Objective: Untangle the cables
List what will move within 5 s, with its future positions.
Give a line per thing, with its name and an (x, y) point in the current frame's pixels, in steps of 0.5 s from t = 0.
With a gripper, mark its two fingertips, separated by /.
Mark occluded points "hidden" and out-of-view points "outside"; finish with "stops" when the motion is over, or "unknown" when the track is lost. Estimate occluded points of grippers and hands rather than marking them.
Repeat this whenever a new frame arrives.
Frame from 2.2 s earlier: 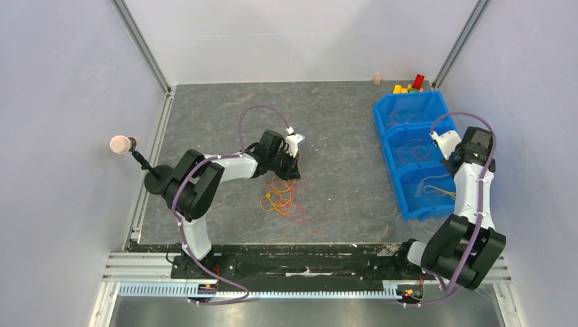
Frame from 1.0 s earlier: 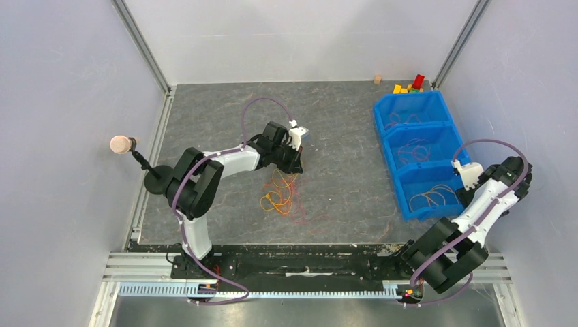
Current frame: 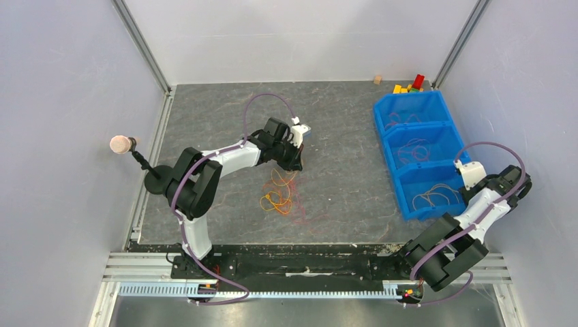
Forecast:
yellow cable: (278, 191) (279, 190) (278, 192) (280, 189) (281, 188) (281, 188) (281, 188) (280, 189) (271, 133) (270, 107) (280, 108)
orange cable: (281, 196) (281, 196) (281, 196) (281, 196) (281, 196) (281, 196) (281, 196) (281, 196) (284, 166) (276, 126) (285, 157)
thin pink cable: (298, 204) (298, 204) (298, 204) (298, 204) (298, 204) (298, 204) (298, 203) (298, 202) (303, 179) (303, 165) (294, 168)
thin pink cable: (305, 213) (305, 213) (305, 213) (305, 213) (305, 213) (305, 213) (305, 209) (305, 208) (311, 190) (312, 184) (300, 173)
robot's left gripper: (301, 168)/(301, 168) (302, 166)/(302, 166) (300, 169)/(300, 169) (277, 159)/(284, 163) (275, 167)/(279, 174) (277, 183)/(277, 183) (272, 154)/(275, 169) (279, 173)/(277, 180) (257, 92)/(257, 92) (261, 64)/(261, 64) (280, 72)/(280, 72)
robot's right gripper: (475, 215)/(486, 211) (483, 202)/(483, 202) (441, 189)/(442, 189) (416, 156)/(434, 144) (327, 176)/(337, 165) (299, 196)/(308, 187) (305, 187)/(305, 187) (306, 187)/(306, 187) (328, 187)/(328, 187) (318, 161)/(331, 146) (268, 138)/(276, 122)

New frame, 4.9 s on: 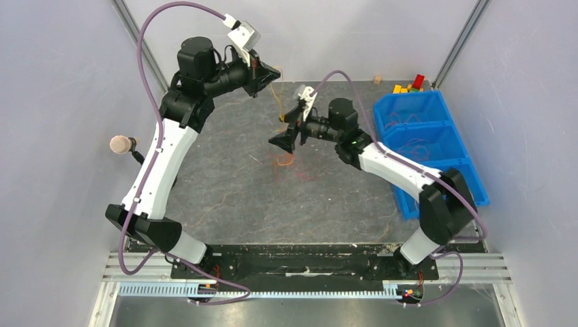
yellow cable: (281, 110) (277, 94) (271, 79) (249, 67) (227, 64) (241, 70) (284, 83) (279, 80) (269, 71) (234, 47) (248, 77)
orange cable: (284, 155) (290, 172) (296, 179) (301, 182) (302, 182) (306, 184) (314, 186) stops
thin pink cable: (294, 170) (291, 155) (292, 148) (292, 145) (291, 143) (295, 145) (305, 153) (302, 158) (305, 162) (312, 173) (310, 168)
thin pink cable: (301, 174) (296, 163) (296, 158) (296, 156) (296, 154) (300, 156) (309, 163) (307, 165) (309, 168) (314, 177) (312, 171)
robot's left gripper: (280, 73)/(280, 73) (269, 32)/(269, 32) outside outside outside outside (265, 17)/(265, 17) (263, 3)/(263, 3) outside outside outside
robot's right gripper: (270, 139)/(280, 119) (286, 157)/(289, 154) (300, 180)/(300, 180) (305, 183)/(305, 183) (307, 184)/(307, 184) (311, 189)/(314, 185) (298, 156)/(312, 139) (275, 145)/(284, 127) (281, 158)/(281, 158) (301, 176)/(301, 176) (297, 170)/(308, 156)

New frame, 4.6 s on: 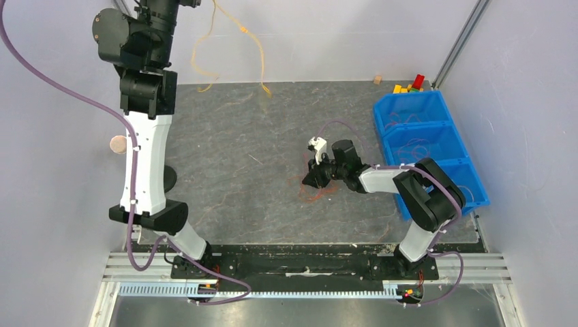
yellow cable: (229, 43) (252, 83) (289, 109) (309, 108) (374, 109) (415, 141) (431, 154) (442, 164) (461, 153) (479, 127) (455, 167)
thin pink cable: (312, 174) (309, 166) stops
thin pink cable: (314, 178) (312, 170) (311, 165) stops
robot's left gripper: outside outside (286, 38)/(286, 38) (300, 39)/(300, 39) (288, 54)/(297, 64) (287, 77)/(298, 85) (288, 77)/(298, 85) (288, 80)/(298, 88) (286, 83)/(297, 91) stops
robot's right gripper: (302, 182)/(304, 179) (293, 155)/(305, 138) (292, 104)/(307, 79) (287, 87)/(287, 86) (389, 64)/(389, 63) (436, 101)/(436, 101) (443, 141)/(443, 141) (494, 136)/(494, 136) (519, 114)/(519, 114) (505, 103)/(506, 103) (474, 146)/(474, 146)

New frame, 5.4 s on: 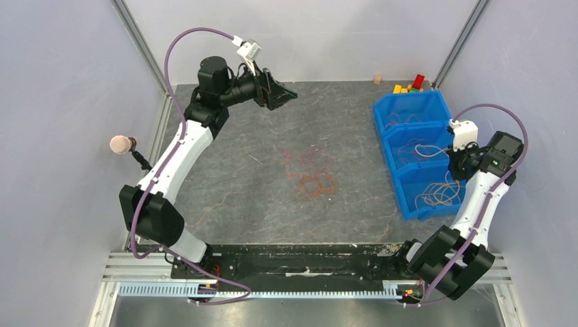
yellow cable: (440, 179) (448, 162) (456, 145) (443, 163) (430, 184) (435, 182) (432, 186) (433, 193) stops
robot's left gripper: (285, 86)/(297, 94) (291, 80)/(302, 85) (293, 73)/(303, 78) (293, 75)/(303, 80) (292, 79)/(303, 84) (277, 101)/(291, 108) (271, 108)/(285, 115) (270, 122)/(283, 129) (270, 121)/(283, 128) (268, 154)/(280, 156) (288, 161)/(298, 159)
robot's right gripper: (449, 167)/(449, 167) (489, 107)/(489, 107) (512, 83)/(512, 83) (446, 170)/(446, 170) (436, 182)/(441, 178) (430, 161)/(452, 140) (443, 185)/(443, 185) (448, 199)/(459, 189) (413, 180)/(428, 163) (330, 176)/(339, 162) (335, 182)/(335, 181)

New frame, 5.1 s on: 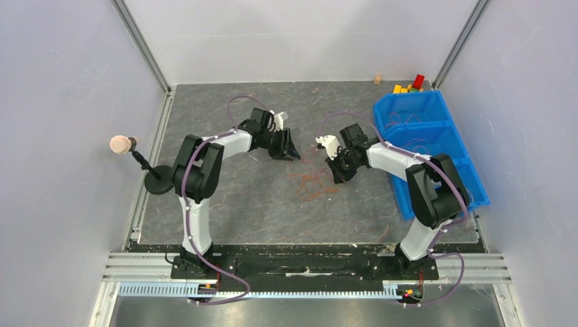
orange cable: (317, 186) (344, 192) (349, 194) stops
thin pink cable: (308, 163) (264, 131) (254, 103) (306, 114) (315, 123) (341, 142) (358, 112) (388, 66) (368, 62) (343, 77) (342, 66)
thin pink cable: (311, 165) (263, 127) (253, 91) (292, 90) (285, 89) (262, 55) (256, 78) (265, 135) (286, 143) (300, 145) (310, 140)
robot's left gripper: (294, 159)/(299, 158) (247, 112)/(247, 112) (253, 64)/(253, 64) (295, 76)/(295, 76) (286, 57)/(286, 57) (249, 22)/(249, 22) (254, 61)/(254, 61) (251, 114)/(251, 114) (251, 131)/(262, 139) (309, 107)/(315, 124) (331, 115)/(338, 129)
robot's right gripper: (335, 182)/(335, 181) (370, 189)/(370, 189) (346, 173)/(360, 158) (298, 106)/(315, 85) (326, 109)/(326, 109) (352, 127)/(352, 127) (363, 75)/(364, 75) (405, 20)/(406, 20) (384, 14)/(384, 14) (346, 35)/(347, 35) (344, 15)/(344, 15)

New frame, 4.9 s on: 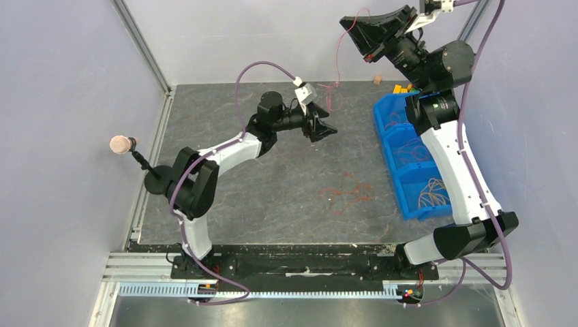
thin pink cable: (339, 69) (367, 44) (409, 33) (406, 73) (411, 90) (415, 119) (417, 137) (422, 142) (422, 148) (417, 149) (415, 149)
thin pink cable: (312, 140) (298, 140) (286, 155) stops
robot's left gripper: (330, 115)/(337, 129) (302, 138)/(302, 138) (267, 154)/(274, 158) (261, 135)/(272, 146) (256, 136)/(268, 148) (255, 140)/(267, 151) (254, 142)/(266, 154) (252, 143)/(264, 154) (252, 143)/(264, 155) (250, 147)/(263, 158) (236, 145)/(252, 151)
robot's right gripper: (343, 18)/(343, 17) outside outside (406, 39)/(406, 39) (417, 64)/(418, 64) (424, 82)/(424, 82) (432, 117)/(432, 116) (444, 132)/(444, 132) (454, 137)/(454, 137) (420, 137)/(428, 129) (416, 138)/(435, 120)

